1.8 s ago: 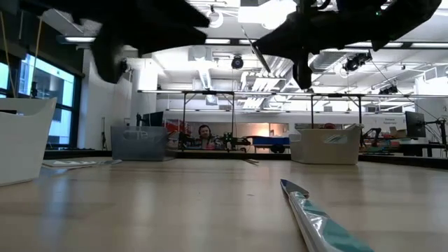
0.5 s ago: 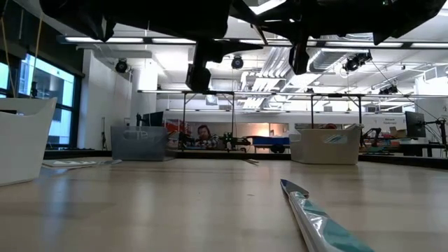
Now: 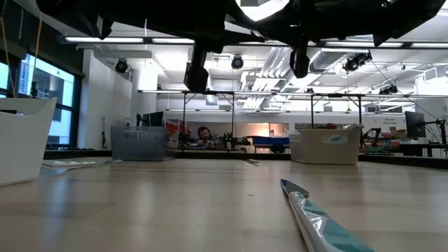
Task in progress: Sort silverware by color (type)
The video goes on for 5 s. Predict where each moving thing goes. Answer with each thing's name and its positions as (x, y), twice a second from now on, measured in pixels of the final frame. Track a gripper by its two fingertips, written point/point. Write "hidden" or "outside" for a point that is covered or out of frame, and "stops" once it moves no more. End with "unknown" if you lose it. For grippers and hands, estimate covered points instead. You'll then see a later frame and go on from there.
slim gray-handled knife: (256, 27) (231, 27) (188, 70) (166, 94) (162, 104) (153, 132) hidden hidden hidden hidden hidden
robot's left gripper: (263, 38)/(263, 39) (253, 44)/(252, 44) (200, 53)/(200, 53) (172, 80)/(172, 80) (166, 97)/(166, 97) (163, 100)/(164, 104) (165, 96)/(165, 98) (156, 88)/(156, 88) (129, 98)/(129, 98) (98, 125)/(99, 123) (81, 148)/(86, 148)
robot's right gripper: (252, 26)/(252, 26) (257, 34)/(258, 48) (277, 17)/(278, 32) (278, 19)/(279, 34) (279, 22)/(279, 36) (279, 23)/(280, 37) (280, 30)/(281, 43) (289, 58)/(288, 59) (287, 100)/(283, 102) (274, 102)/(267, 102) (273, 112)/(266, 110)

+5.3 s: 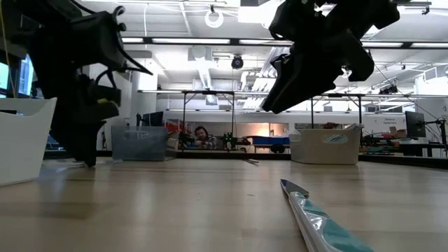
white-handled knife: (78, 164) (98, 164) (126, 124) (165, 57) hidden hidden hidden hidden hidden hidden (314, 74)
robot's left gripper: (85, 163)/(90, 164) (87, 168)/(87, 169) (129, 136)/(129, 136) (173, 52)/(173, 52) outside outside outside outside outside outside (201, 6)/(201, 3)
robot's right gripper: (274, 112)/(267, 110) (276, 114)/(269, 112) (272, 121)/(266, 118) (243, 60)/(240, 50) (204, 19)/outside outside outside outside outside (308, 20)/(308, 20) (312, 60)/(312, 60)

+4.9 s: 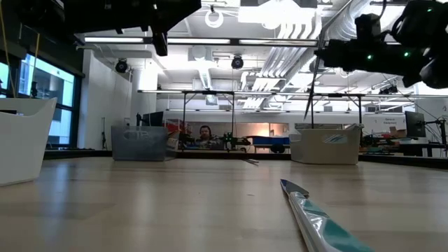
white-handled knife: (316, 69) (304, 94) (301, 106) (300, 115) (303, 120) (304, 122) (317, 116) (331, 120) (335, 120) (344, 130) (344, 130)
robot's left gripper: (201, 4)/(200, 0) (201, 6)/(201, 3) (201, 7)/(201, 3) (201, 7)/(201, 3) (200, 3)/outside (200, 2)/outside (200, 2)/outside (200, 2)/outside (201, 19)/(200, 16) (200, 25)/(200, 22) (192, 40)/(191, 37)
robot's right gripper: (314, 53)/(314, 53) (300, 81)/(301, 81) (292, 100)/(293, 100) (293, 105)/(297, 105) (293, 110)/(294, 110) (292, 111)/(297, 112) (303, 107)/(307, 107) (316, 114)/(318, 114) (315, 115)/(323, 115) (317, 100)/(322, 101) (343, 92)/(344, 92)

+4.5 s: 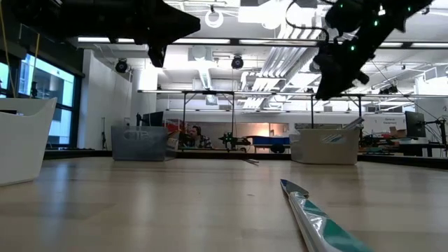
olive-green-handled knife: hidden hidden hidden hidden hidden (445, 185) (421, 186) (385, 186) (365, 184) (357, 183) (357, 183)
robot's left gripper: (200, 25)/(200, 22) (192, 40)/(191, 37) (193, 60)/(193, 57) (193, 59)/(192, 57) (193, 59)/(192, 57) (193, 60)/(192, 58) (191, 64)/(191, 62) (184, 55)/(182, 53) (212, 71)/(211, 70) (295, 93)/(295, 93) (339, 136)/(341, 134)
robot's right gripper: (317, 100)/(322, 101) (343, 92)/(344, 92) outside outside outside outside outside (335, 165)/(335, 165) (342, 129)/(342, 129) (336, 92)/(336, 92) (303, 74)/(303, 74)

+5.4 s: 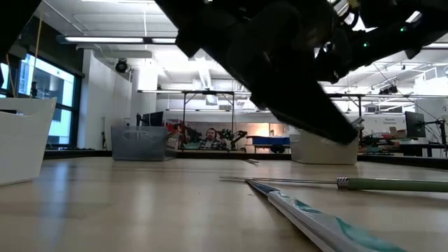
olive-green-handled knife: (357, 183) (359, 183) (360, 183) (354, 182) (345, 181) (336, 180) (336, 180) (328, 175) (307, 160) (261, 53) (62, 12)
robot's left gripper: (347, 140)/(351, 138) (369, 176)/(376, 177) (358, 192)/(361, 197) (343, 192)/(343, 193) (327, 147)/(327, 147) (374, 135)/(374, 136) (401, 181)/(407, 188) (384, 206)/(386, 212) (352, 187)/(349, 190) (315, 51)/(308, 48) outside

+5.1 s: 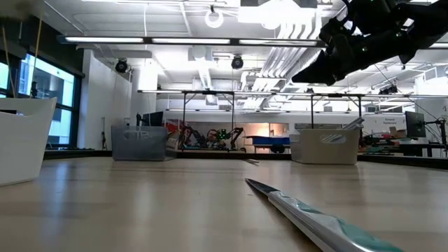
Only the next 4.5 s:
robot's left gripper: outside outside outside outside outside outside outside outside (192, 31)/(192, 31) (204, 59)/(204, 59)
robot's right gripper: (292, 81)/(292, 81) (291, 79)/(291, 79) (290, 76)/(290, 76) (290, 75)/(290, 75) (290, 75)/(290, 75) (290, 75)/(290, 75) (290, 75)/(290, 75) (290, 75)/(290, 75) (295, 85)/(295, 85) (264, 108)/(270, 111)

